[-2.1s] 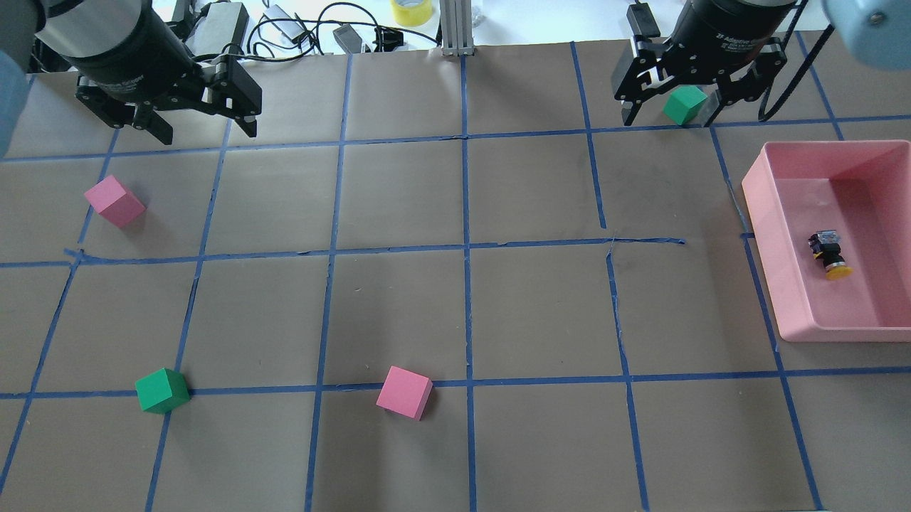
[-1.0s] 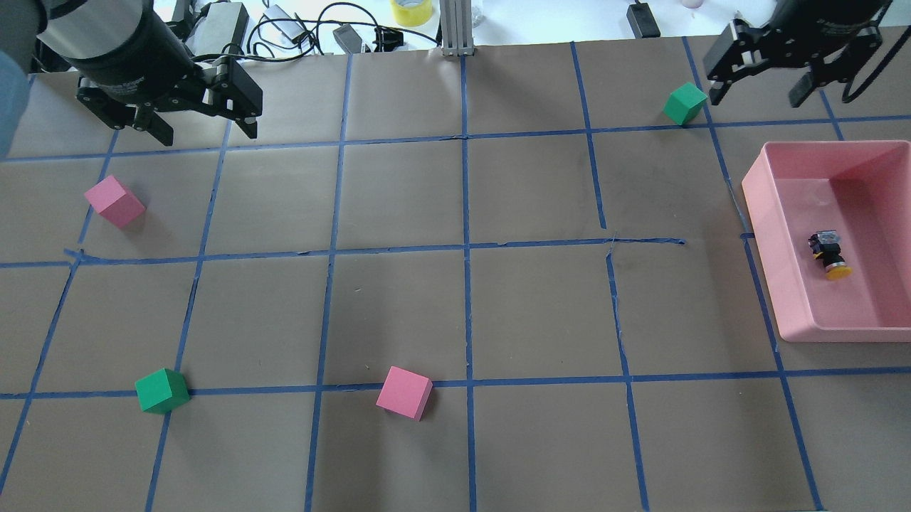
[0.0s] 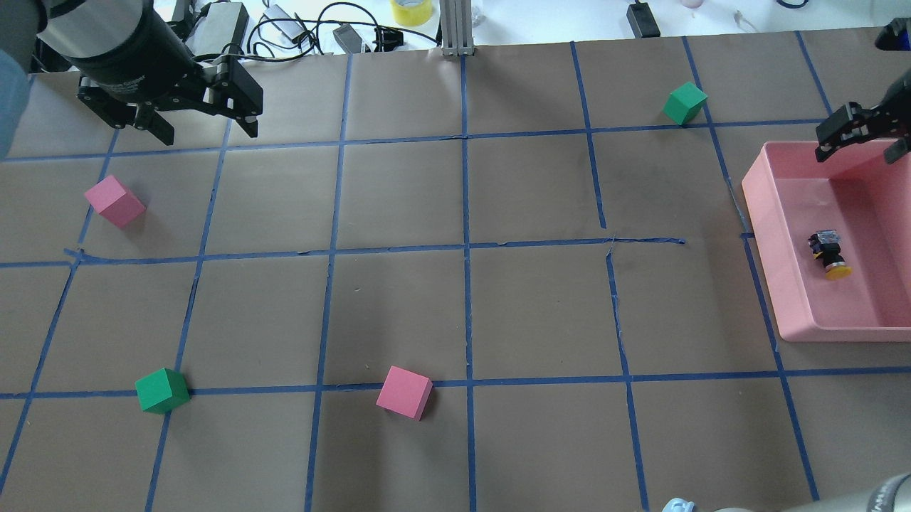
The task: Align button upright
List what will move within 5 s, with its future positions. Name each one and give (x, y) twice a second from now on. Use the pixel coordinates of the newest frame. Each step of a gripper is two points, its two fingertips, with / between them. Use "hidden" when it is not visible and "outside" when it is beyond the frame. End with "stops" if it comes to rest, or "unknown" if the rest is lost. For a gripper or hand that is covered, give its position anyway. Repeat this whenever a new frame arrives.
black push button with yellow cap: (830, 255) (830, 255) (830, 255) (830, 255) (830, 255) (830, 255) (830, 255) (831, 255) (831, 255) (850, 245) (884, 202)
robot's right gripper: (820, 176)/(880, 178) (820, 205)/(874, 207) (818, 208)/(872, 208) (816, 214)/(868, 214) (810, 227)/(862, 226) (805, 237)/(855, 235) (798, 247)/(847, 246) (797, 249)/(846, 248) (808, 253)/(836, 252) (825, 245)/(848, 244) (861, 203)/(887, 201)

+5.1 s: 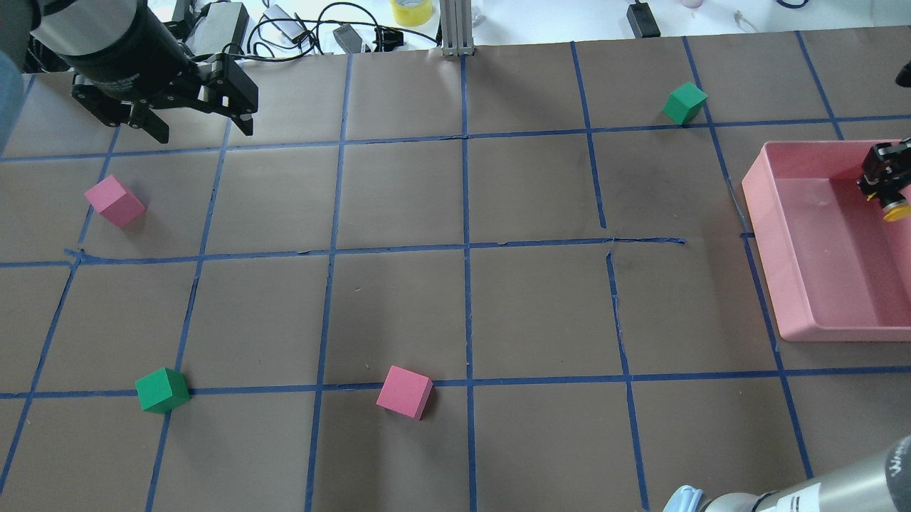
black push button with yellow cap: (888, 196) (771, 181) (654, 166) (544, 186) (479, 222) (464, 242) (457, 253) (459, 258) stops
robot's right gripper: (861, 193)/(887, 191) (777, 130)/(804, 125) (645, 139)/(671, 137) (518, 182)/(542, 182) (449, 227)/(472, 226) (442, 242)/(465, 241) (444, 249)/(466, 250) (444, 254)/(468, 255) (431, 244)/(476, 245) (468, 199)/(525, 200) (573, 167)/(641, 170)

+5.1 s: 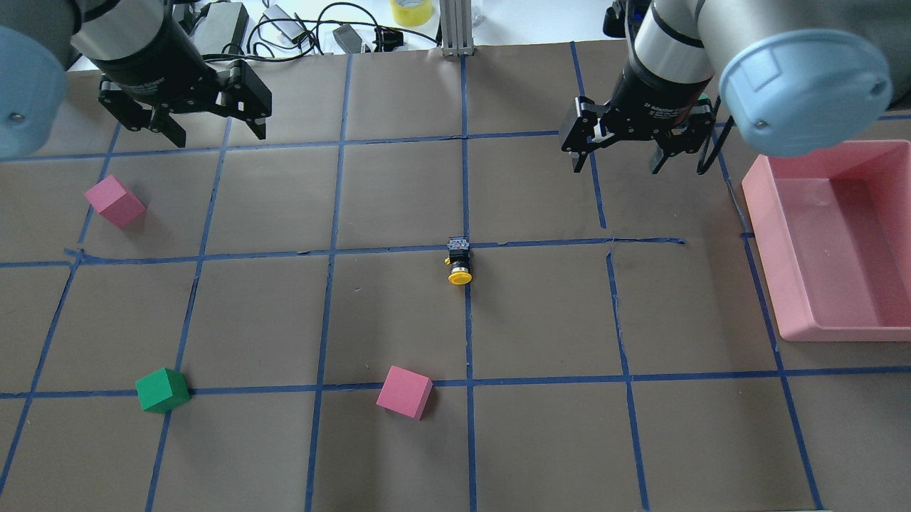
black push button with yellow cap: (460, 260) (460, 260) (460, 260) (460, 260) (460, 260) hidden hidden hidden hidden hidden (416, 206)
robot's left gripper: (187, 140)/(261, 132) (257, 166)/(323, 162) (331, 214)/(393, 211) (385, 258)/(442, 257) (416, 273)/(469, 275) (431, 270)/(479, 270) (436, 270)/(480, 269) (437, 273)/(477, 272) (448, 269)/(470, 269) (445, 241)/(467, 240) (409, 214)/(432, 210)
robot's right gripper: (578, 167)/(648, 169) (588, 169)/(660, 171) (602, 161)/(677, 160) stops

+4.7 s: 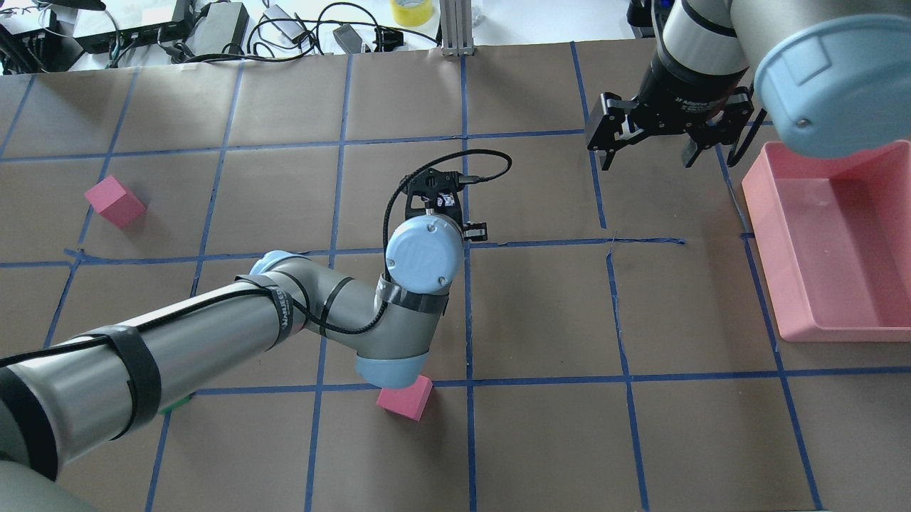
black push button with yellow cap: hidden (419, 207) (435, 212) (450, 218) (461, 224) (464, 228) stops
robot's left gripper: (435, 230)/(457, 228) (402, 211)/(425, 204) (435, 224)/(452, 207) (464, 229)/(474, 208) (462, 235)/(469, 215) (467, 238)/(475, 219) (455, 234)/(473, 188) (415, 189)/(444, 138) (316, 167)/(375, 134) (201, 136)/(277, 133) (179, 134)/(254, 144)

